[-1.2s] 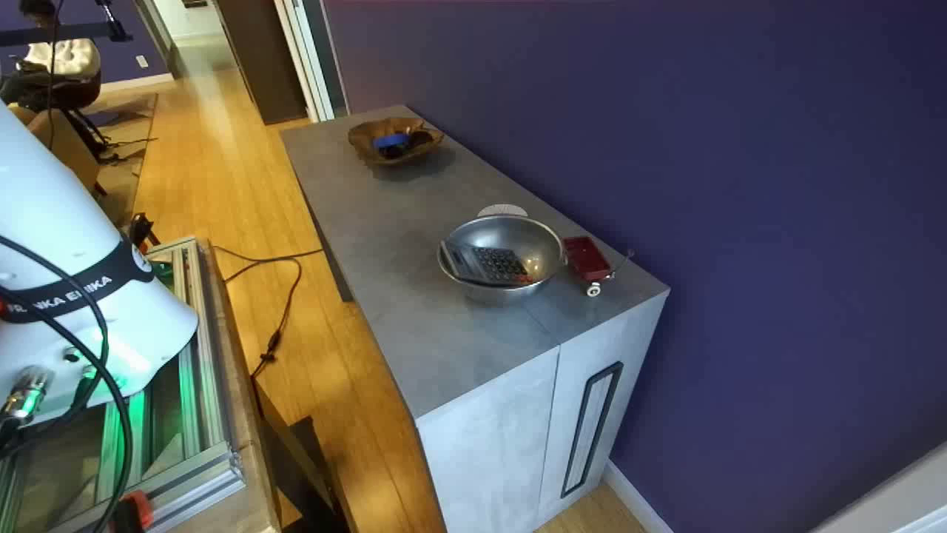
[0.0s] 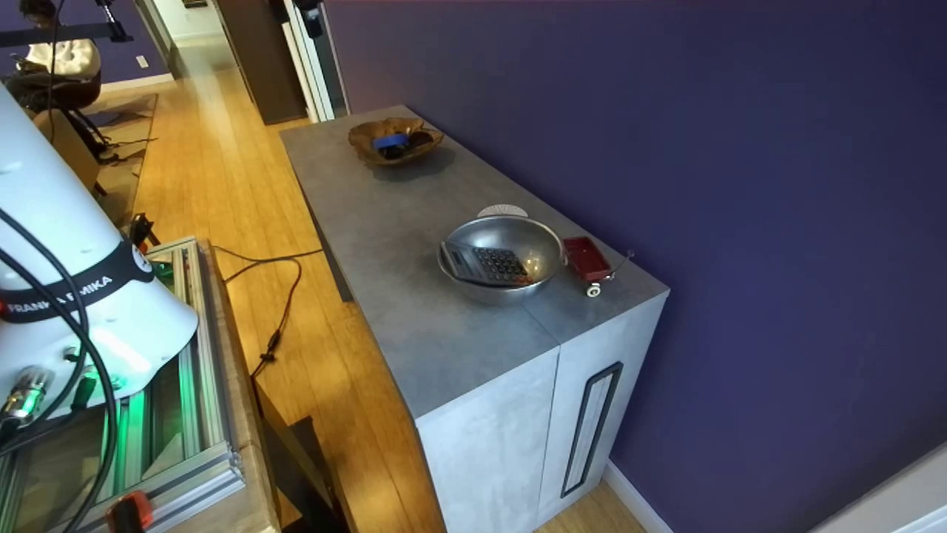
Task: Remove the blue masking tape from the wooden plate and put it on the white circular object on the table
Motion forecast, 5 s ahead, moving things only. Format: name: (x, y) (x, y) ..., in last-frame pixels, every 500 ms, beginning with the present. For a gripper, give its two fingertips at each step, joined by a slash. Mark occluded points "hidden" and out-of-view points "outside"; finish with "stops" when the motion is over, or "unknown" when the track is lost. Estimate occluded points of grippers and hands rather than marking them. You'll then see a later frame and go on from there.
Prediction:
blue masking tape roll: (392, 142) (392, 142) (392, 142) (392, 142) (392, 142) (392, 142) (392, 142) (392, 142) (385, 125) (381, 105) (387, 92)
gripper: (317, 35)/(288, 23) (340, 80)/(312, 74) (344, 85)/(326, 75) (379, 83)/(372, 71) (370, 96)/(364, 90) (375, 106)/(373, 95) (378, 125)/(373, 116) (401, 141)/(398, 136) (393, 135)/(392, 134) (385, 102)/(384, 101) (385, 91)/(385, 90)

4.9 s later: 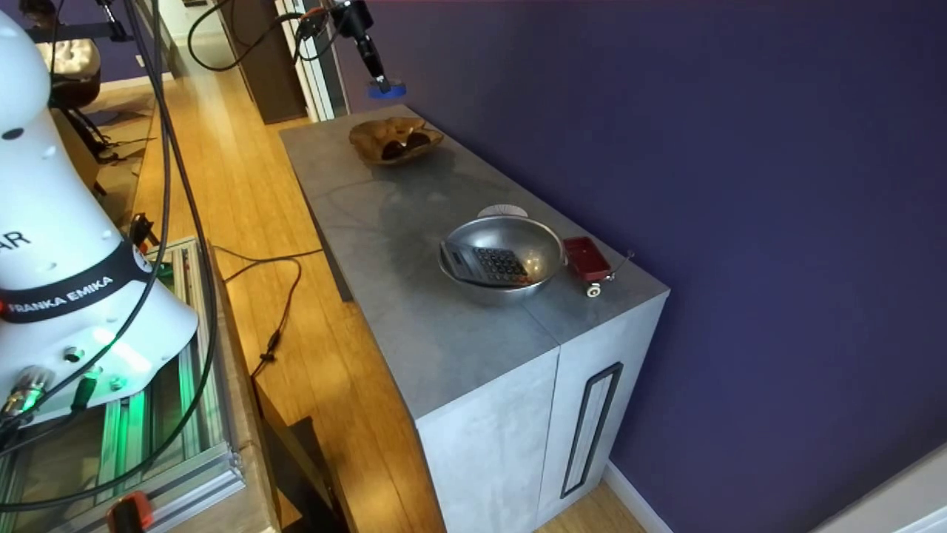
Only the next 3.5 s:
blue masking tape roll: (388, 90) (386, 96) (408, 125) (432, 152) (460, 174) (487, 194) (504, 204) (504, 207)
gripper: (388, 90)/(388, 89) (384, 93)/(384, 92) (413, 128)/(415, 127) (414, 149)/(418, 147) (448, 176)/(451, 175) (471, 200)/(474, 198) (493, 214)/(496, 212) (488, 214)/(498, 207)

